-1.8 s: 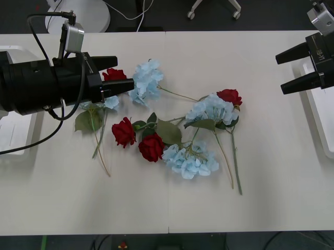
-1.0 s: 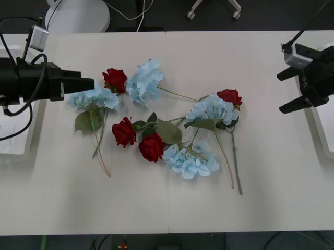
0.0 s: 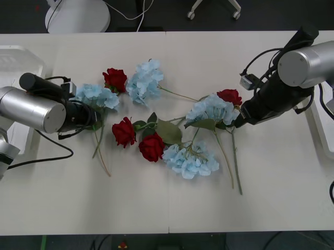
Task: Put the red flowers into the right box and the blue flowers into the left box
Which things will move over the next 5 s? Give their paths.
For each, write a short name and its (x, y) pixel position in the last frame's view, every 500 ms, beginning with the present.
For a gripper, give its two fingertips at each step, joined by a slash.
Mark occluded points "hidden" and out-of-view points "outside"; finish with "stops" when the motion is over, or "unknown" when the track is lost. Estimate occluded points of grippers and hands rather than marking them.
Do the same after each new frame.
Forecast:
blue hydrangea: (94, 120) (92, 121) (82, 97) (51, 89) (19, 80) (3, 70) (1, 73) (5, 92) (7, 98) (9, 99) (10, 101)
red rose: (231, 130) (231, 130) (231, 130) (232, 128) (233, 126) (251, 95) (309, 50) (330, 52) (332, 61) (331, 70) (331, 78)
red rose: (109, 104) (108, 105) (97, 91) (97, 96) (98, 100) stops
robot's left gripper: (99, 117)/(74, 123) (93, 123)/(90, 123) (80, 100)/(79, 100) (53, 86)/(52, 86) (10, 87)/(10, 87) outside outside outside (17, 65)/outside (75, 92)/(49, 90) (105, 109)/(81, 103)
robot's right gripper: (237, 124)/(261, 116) (229, 126)/(253, 117) (222, 128)/(245, 118) (224, 132)/(241, 126) (229, 127)/(230, 127) (247, 94)/(248, 94) (332, 39)/(332, 39) outside outside outside (295, 72)/(321, 69)

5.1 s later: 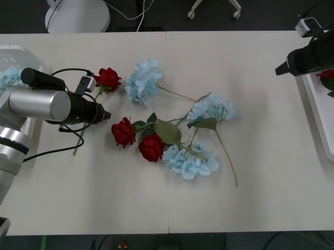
red rose: (98, 102) (98, 102) (98, 102) (100, 103) (105, 89) (111, 71) (116, 53) (148, 53) (172, 55) stops
blue hydrangea: (214, 128) (214, 128) (214, 128) (214, 128) (217, 117) (221, 104) (225, 90) (236, 102) (243, 114) stops
robot's left gripper: (108, 114)/(85, 109) (109, 114)/(90, 109) (111, 103)/(92, 97) (108, 101)/(100, 98) (105, 98)/(105, 98) (97, 71)/(97, 72) (119, 48)/(119, 48) (167, 41)/(167, 41) (181, 46)/(181, 46) (180, 44)/(180, 45) (179, 44)/(179, 44)
robot's right gripper: (280, 70)/(304, 66) (224, 108)/(246, 99) (220, 131)/(243, 119) (213, 141)/(237, 130) (205, 141)/(225, 131) (215, 136)/(217, 135) (220, 107)/(220, 107) (242, 102)/(243, 102) (239, 119)/(243, 119) (242, 117)/(261, 114) (247, 121)/(260, 122)

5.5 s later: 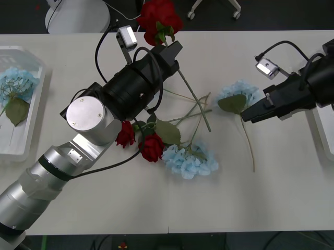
red rose: (171, 53) (171, 52) (171, 52) (175, 54) (208, 47) (284, 26) (333, 13) hidden hidden hidden hidden
robot's left gripper: (179, 43)/(178, 43) (178, 43)/(178, 43) (178, 43)/(178, 43) (181, 40)/(175, 45) (176, 36)/(161, 51) (120, 43)/(116, 55) (111, 66)/(101, 76) (117, 65)/(100, 83) (124, 59)/(110, 90) (147, 75)/(139, 106) (151, 97)/(148, 127)
robot's right gripper: (242, 117)/(249, 119) (199, 126)/(207, 127) (187, 125)/(191, 125) (190, 125)/(190, 125) (202, 115)/(202, 115) (300, 90)/(301, 90) outside outside outside outside (313, 86)/outside

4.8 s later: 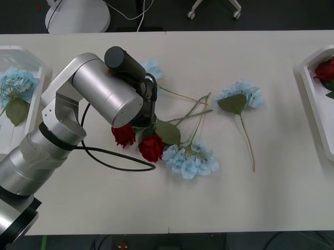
blue hydrangea: (241, 115) (241, 115) (241, 115) (241, 115) (241, 115) (239, 112) (241, 98) (256, 76) (261, 94) (254, 121) (254, 121)
red rose: (150, 127) (150, 127) (150, 127) (151, 128) (151, 123) (139, 91) (127, 71) (136, 54) (163, 43) (192, 56) (194, 57)
robot's left gripper: (152, 90)/(150, 121) (147, 101)/(144, 130) (143, 108)/(140, 135) (145, 121)/(142, 139) (146, 128)/(146, 129) (130, 84)/(130, 84) (123, 64)/(123, 64) (134, 45)/(133, 45) (157, 24)/(157, 24) (189, 44)/(189, 45) (190, 45)/(190, 45)
robot's right gripper: outside (269, 105)/(290, 100) (228, 125)/(248, 120) (234, 125)/(253, 121) (226, 127)/(245, 124) (235, 123)/(236, 122) (239, 106)/(239, 106) (255, 86)/(255, 86) (262, 105)/(262, 105) (250, 123)/(263, 122) (254, 115)/(268, 114)

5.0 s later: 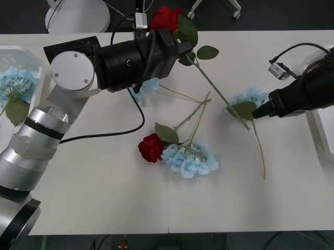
red rose: (194, 57) (195, 57) (195, 57) (195, 57) (196, 57) (233, 48) hidden hidden hidden hidden hidden
robot's left gripper: (190, 45)/(190, 45) (191, 46)/(191, 46) (191, 45)/(191, 45) (191, 44)/(190, 44) (192, 40)/(189, 47) (186, 45)/(174, 67) (136, 63)/(128, 83) (122, 73)/(113, 95) (122, 65)/(115, 96) (151, 61)/(144, 91) (173, 76)/(158, 99)
robot's right gripper: (254, 115)/(268, 114) (262, 96)/(268, 96) (246, 118)/(253, 113) (222, 121)/(226, 117) (224, 119)/(224, 119) (233, 103)/(233, 103) outside outside outside outside outside

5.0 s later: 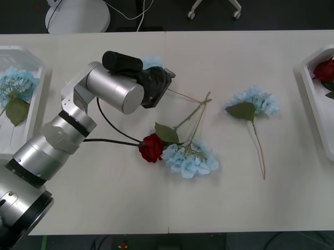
blue hydrangea: (254, 121) (254, 121) (254, 121) (254, 121) (254, 121) (254, 121) (248, 108) (235, 69) (197, 43) (147, 31) (116, 23)
blue hydrangea: (157, 82) (156, 82) (154, 81) (153, 83) (152, 81) (141, 63) (122, 68) (104, 76) (97, 85) (97, 92) (97, 96)
robot's left gripper: (173, 76)/(158, 99) (170, 77)/(155, 98) (159, 71)/(143, 89) (148, 82)/(145, 86) (147, 82)/(147, 82) (138, 65)/(137, 66) (124, 72)/(124, 73) (94, 72)/(94, 72) (98, 82)/(88, 83) (113, 90)/(87, 92) (110, 97)/(85, 100)
robot's right gripper: outside (281, 105)/(301, 101) (257, 120)/(284, 115) (241, 126)/(267, 120) (238, 132)/(264, 128) (241, 133)/(256, 130) (245, 124)/(246, 124) (237, 84)/(238, 83) (185, 47)/(185, 47) (120, 28)/(120, 28) (102, 28)/(102, 28)

